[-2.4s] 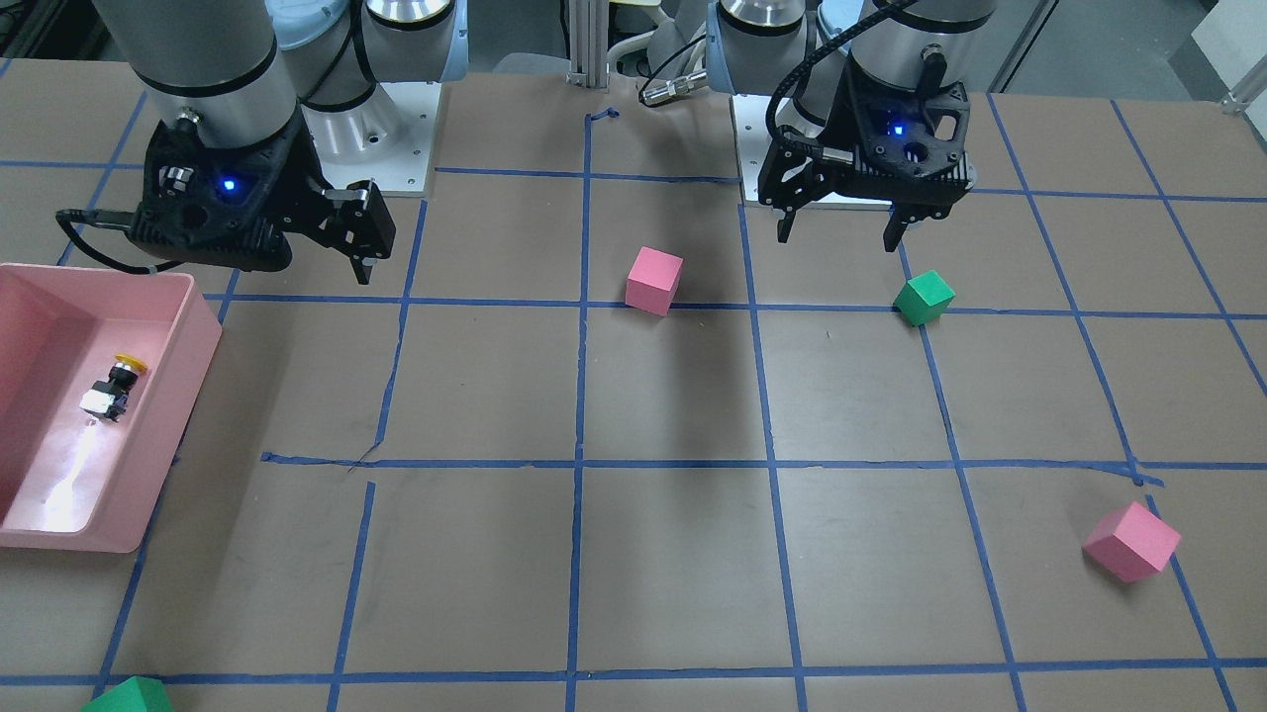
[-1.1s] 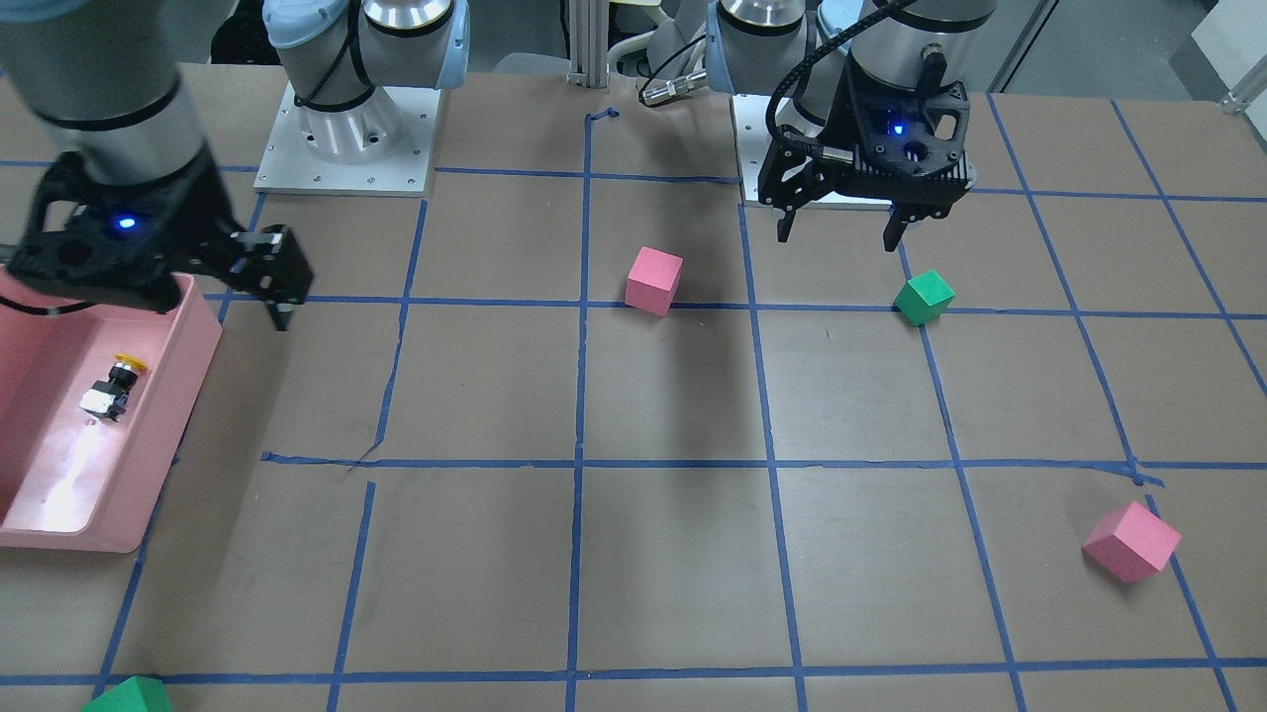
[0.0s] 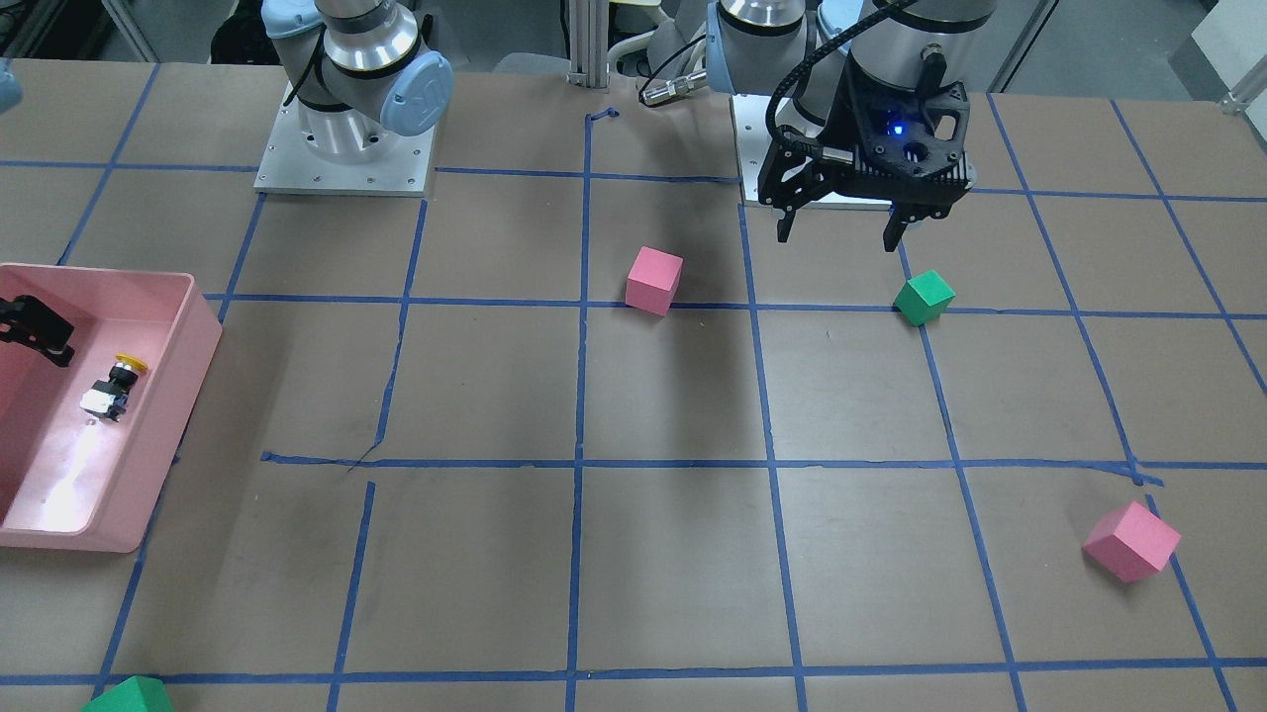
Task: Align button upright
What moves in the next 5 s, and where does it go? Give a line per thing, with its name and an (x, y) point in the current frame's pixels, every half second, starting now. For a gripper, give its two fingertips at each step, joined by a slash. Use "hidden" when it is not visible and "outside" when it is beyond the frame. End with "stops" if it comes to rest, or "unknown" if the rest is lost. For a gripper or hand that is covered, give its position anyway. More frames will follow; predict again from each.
robot's right gripper: (65, 360)/outside (94, 368)/(18, 358) (101, 373)/(25, 362) (105, 371)/(30, 359) (124, 380)/(53, 369) (132, 387)/(62, 377) (137, 386)/(68, 376) (143, 385)/(74, 375) (145, 385)/(77, 376) (144, 389)/(77, 379) (138, 390)/(85, 382)

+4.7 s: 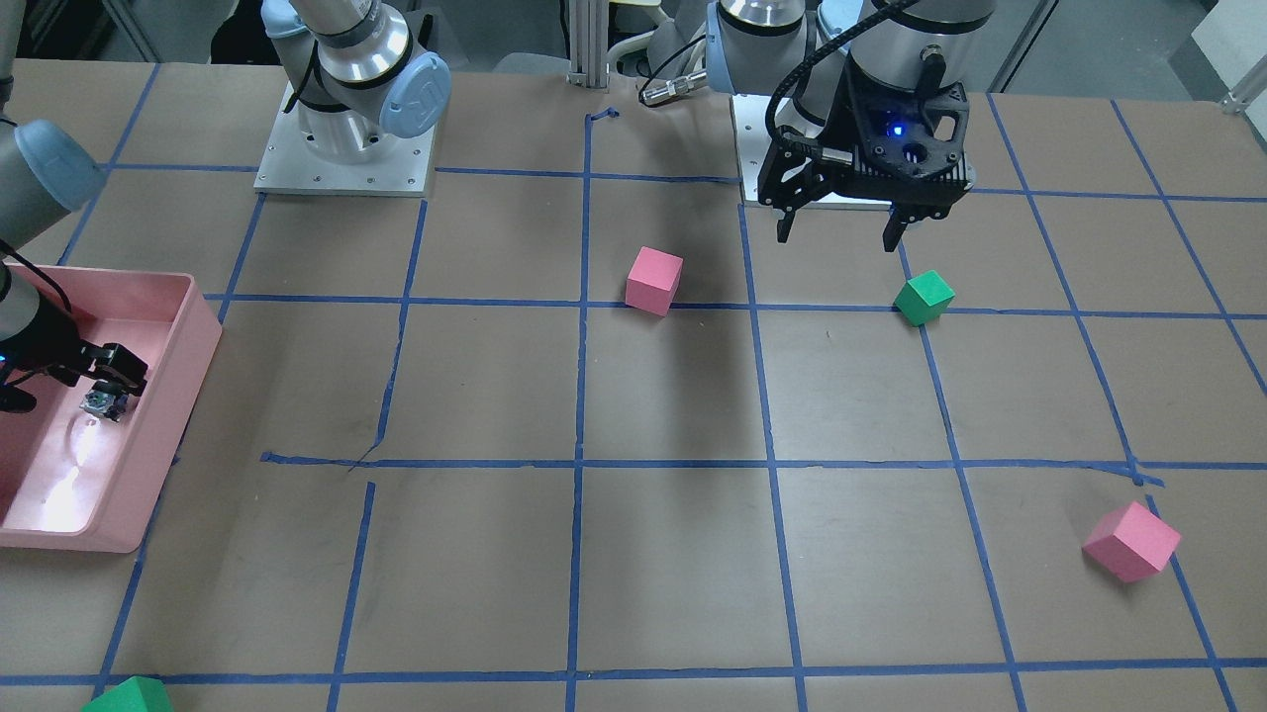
robot's left gripper: (879, 244)/(783, 237) (879, 244)/(783, 237) (879, 244)/(783, 237) (879, 244)/(783, 237) (879, 244)/(783, 237) (879, 261)/(783, 254) (875, 237)/(780, 231) (867, 225)/(774, 216) (872, 216)/(778, 208) stops
robot's right gripper: (143, 390)/(79, 380) (126, 389)/(95, 385) (112, 386)/(90, 383) (78, 388)/(67, 386) (56, 382)/(56, 382) (88, 404)/(61, 401) (132, 404)/(64, 396) (141, 403)/(76, 395) (150, 400)/(83, 395) (149, 401)/(84, 397) (119, 395)/(87, 393)

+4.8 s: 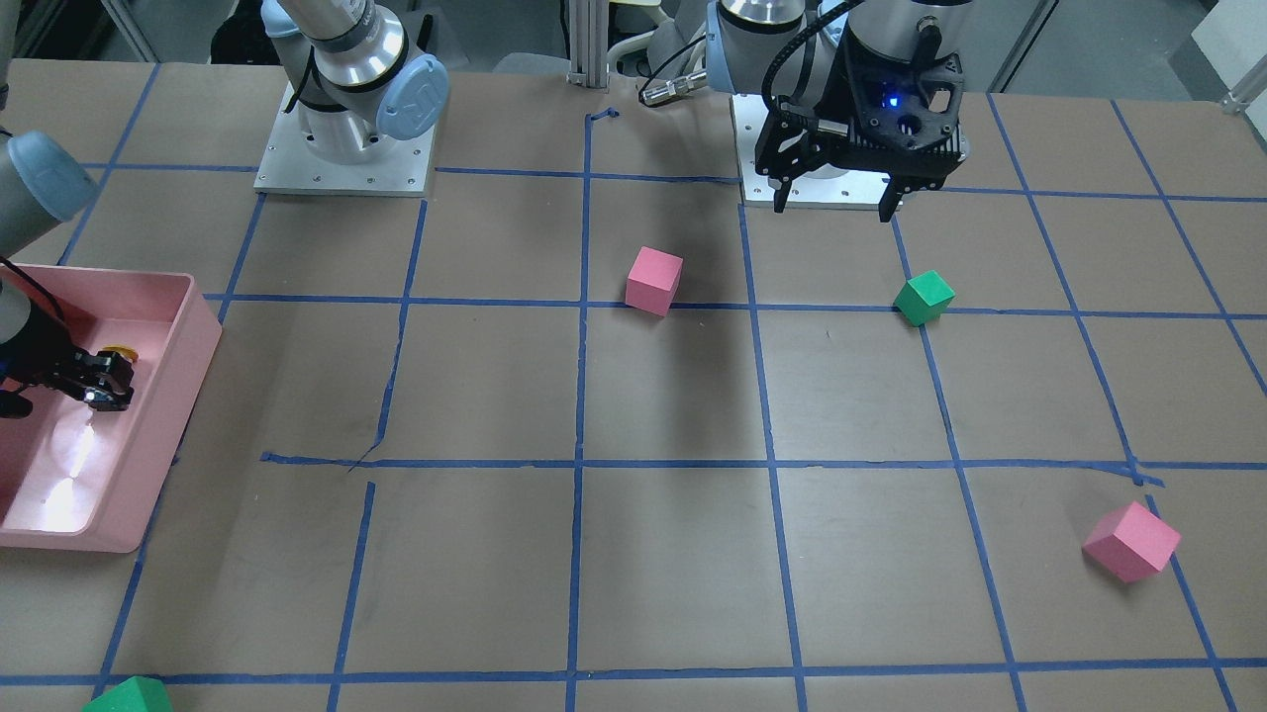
yellow-capped push button: (113, 378) (99, 371) (92, 363) (90, 355) (221, 378) hidden hidden hidden hidden hidden hidden
robot's left gripper: (874, 215)/(779, 207) (876, 215)/(781, 208) (877, 215)/(782, 208) (878, 215)/(783, 208) (879, 215)/(784, 208) (879, 215)/(783, 208) (901, 224)/(803, 222) (912, 250)/(812, 251) (904, 266)/(806, 269) (877, 285)/(781, 286) (829, 286)/(736, 285)
robot's right gripper: (130, 398)/(86, 395) (113, 390)/(82, 388) (73, 388)/(40, 384) (76, 371)/(39, 369) (240, 394)/(200, 397) (460, 401)/(423, 406) (580, 407)/(547, 409) (611, 405)/(580, 406) (618, 399)/(589, 400) (616, 400)/(585, 400) (625, 393)/(558, 397)

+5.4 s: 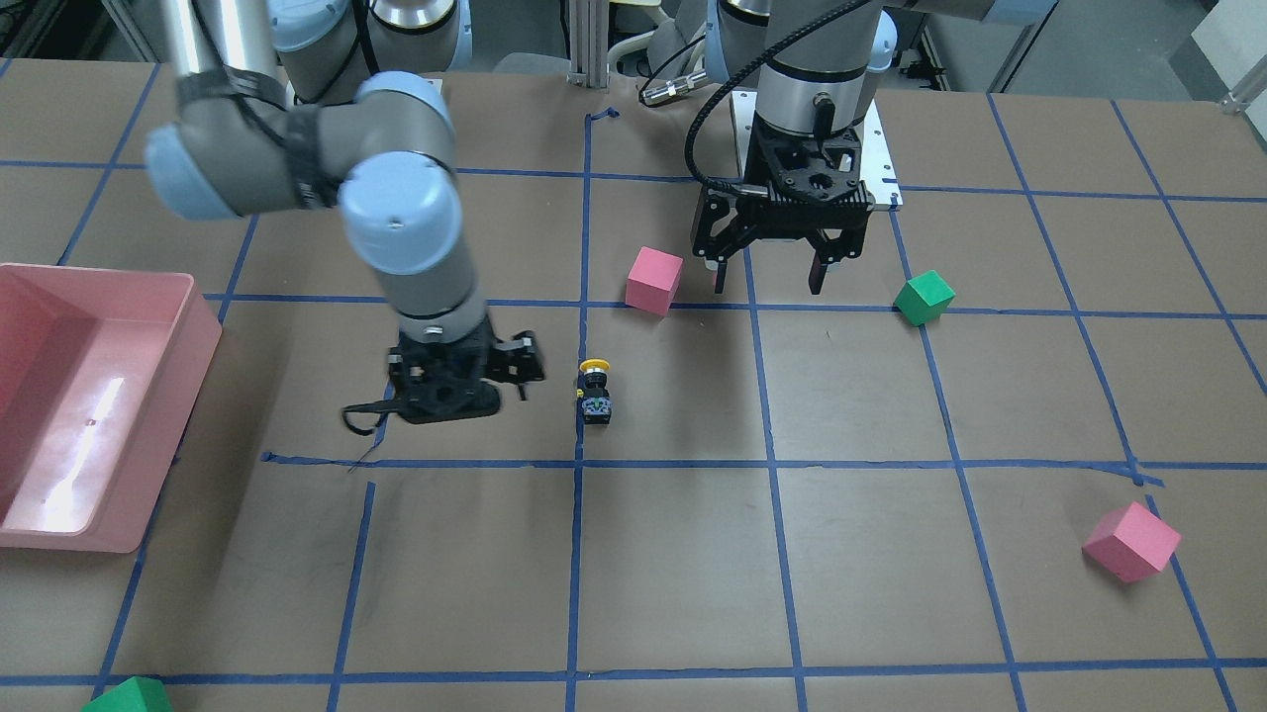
robot's left gripper: (804, 290)/(717, 291) (729, 310)/(649, 311) (671, 332)/(596, 333) (650, 359)/(579, 358) (632, 364)/(565, 362) (626, 377)/(561, 374) (614, 384)/(569, 382) (600, 390)/(576, 389) (597, 382)/(573, 383) (601, 349)/(576, 354) (585, 344)/(565, 356)
robot's right gripper: (523, 391)/(446, 400) (360, 331)/(265, 339) (316, 259)/(204, 263) (312, 241)/(196, 244) (320, 234)/(204, 238) (318, 232)/(202, 234) (320, 217)/(206, 216) (325, 217)/(214, 211) stops

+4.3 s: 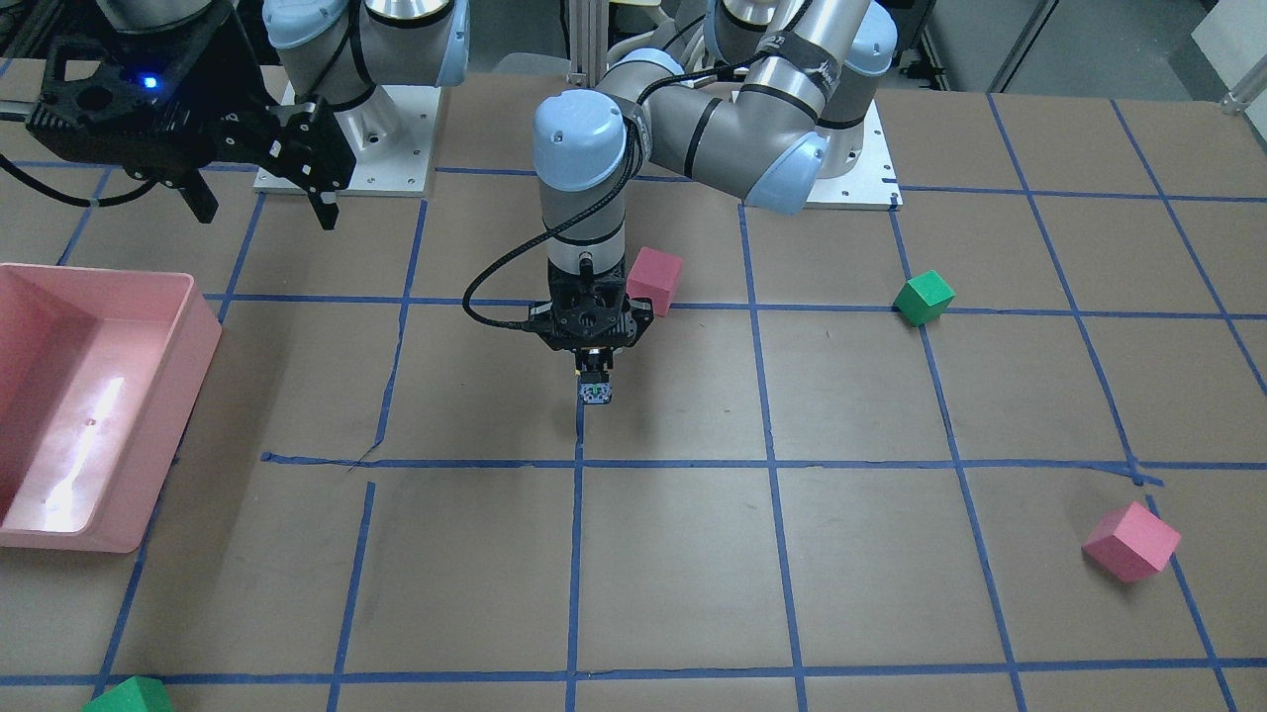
yellow-capped push button: (594, 376) (589, 372) (583, 369) (580, 390) (577, 417) (575, 435) (572, 446) (576, 449) stops
robot's left gripper: (604, 363)/(579, 364) (588, 344)/(566, 353) (589, 352)/(571, 366) (591, 391)/(575, 408) (588, 412)/(576, 432) (579, 421)/(568, 441) (580, 430)/(568, 452) (605, 419)/(575, 475) (662, 393)/(613, 440) (743, 330)/(666, 340) (793, 274)/(703, 255)

